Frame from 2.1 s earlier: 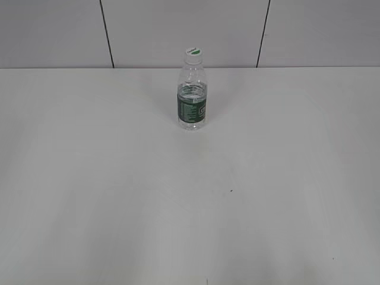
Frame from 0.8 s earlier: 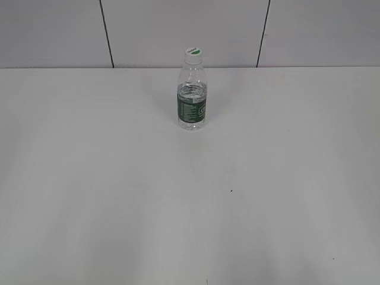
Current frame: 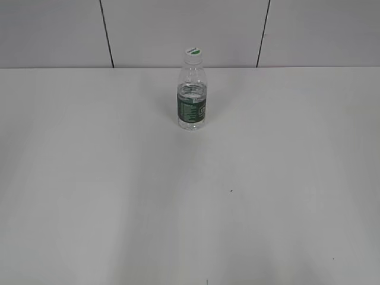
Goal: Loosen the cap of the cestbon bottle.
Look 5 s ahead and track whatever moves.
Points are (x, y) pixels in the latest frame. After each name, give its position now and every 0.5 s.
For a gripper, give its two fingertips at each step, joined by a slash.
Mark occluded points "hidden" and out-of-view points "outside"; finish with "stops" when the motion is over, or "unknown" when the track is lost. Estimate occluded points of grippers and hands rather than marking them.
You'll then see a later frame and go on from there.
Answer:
clear water bottle with green label: (192, 95) (192, 95) (192, 95) (192, 95) (192, 95) (192, 95) (192, 95) (192, 95) (194, 95) (198, 97) (201, 104)
white and green bottle cap: (194, 54) (194, 54) (194, 54) (194, 54) (194, 54) (194, 54) (194, 54) (194, 54) (195, 55) (199, 58) (202, 63)
robot's left gripper: outside outside outside/(3, 13) (72, 56)/(88, 61) (122, 56)/(132, 63) (144, 71)/(149, 81) (151, 77)/(159, 95) (170, 95)/(179, 111) (192, 96)/(201, 113) (210, 96)/(218, 113) (213, 101)/(219, 113)

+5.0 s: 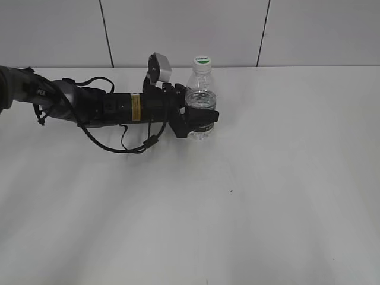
clear water bottle with green label: (201, 103) (203, 109) (205, 114) (206, 116) (211, 119) (215, 120) stops
white and green bottle cap: (202, 63) (204, 68) (206, 73) (208, 75) (213, 79) (218, 79) stops
robot's left gripper: (213, 101)/(219, 113) (217, 103)/(221, 116) (219, 115)/(221, 128) (219, 116)/(221, 129) (227, 120)/(229, 134) stops
robot's right gripper: outside outside outside outside (297, 53)/(325, 58) (233, 55)/(256, 55) (212, 60)/(233, 59) (208, 73)/(231, 74) (203, 76)/(226, 79) (204, 76)/(226, 78) (205, 80)/(226, 82)

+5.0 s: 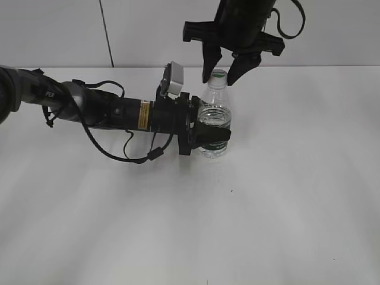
robot's right gripper: (205, 79)/(226, 81) (207, 81)/(224, 83) (208, 84)/(223, 80) (209, 86)/(219, 77) (213, 88)/(215, 75) (218, 89)/(210, 76) (219, 89)/(212, 75) (216, 93)/(206, 72) (210, 87)/(214, 67) (203, 79)/(221, 68) (205, 73)/(233, 72)

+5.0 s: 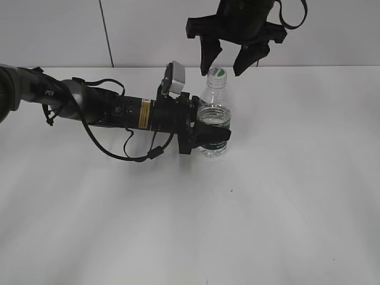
robot's right gripper: (205, 73)/(233, 72) (198, 72)/(226, 74) (201, 77)/(223, 78) (205, 77)/(222, 77) (207, 79)/(221, 75) (208, 81)/(218, 73) (211, 82)/(215, 71) (214, 84)/(211, 71) (219, 85)/(210, 72) stops

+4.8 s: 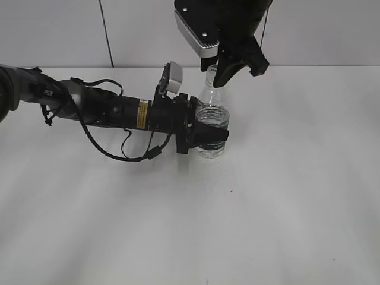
robot's right gripper: (220, 83)/(209, 71) (222, 85)/(207, 68) (217, 88)/(203, 66) (205, 81)/(200, 57) (187, 77)/(193, 58) (193, 43)/(219, 37) (211, 41)/(238, 40) (204, 56)/(231, 58) (199, 71)/(225, 73) (199, 71)/(225, 73) (201, 84)/(226, 86)

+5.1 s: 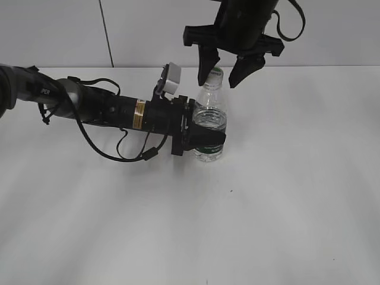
white and green bottle cap: (213, 75) (213, 75) (214, 75) (214, 75) (214, 75) (214, 75) hidden hidden (298, 49) (311, 67) (311, 92)
robot's right gripper: (202, 83)/(228, 84) (203, 78)/(229, 79) (205, 78)/(226, 79) (207, 78)/(224, 78) (210, 82)/(221, 74) (214, 83)/(218, 71) (218, 83)/(217, 70) (221, 67)/(221, 53) (263, 47)/(274, 41) (311, 70)/(325, 70) (301, 94)/(314, 94)

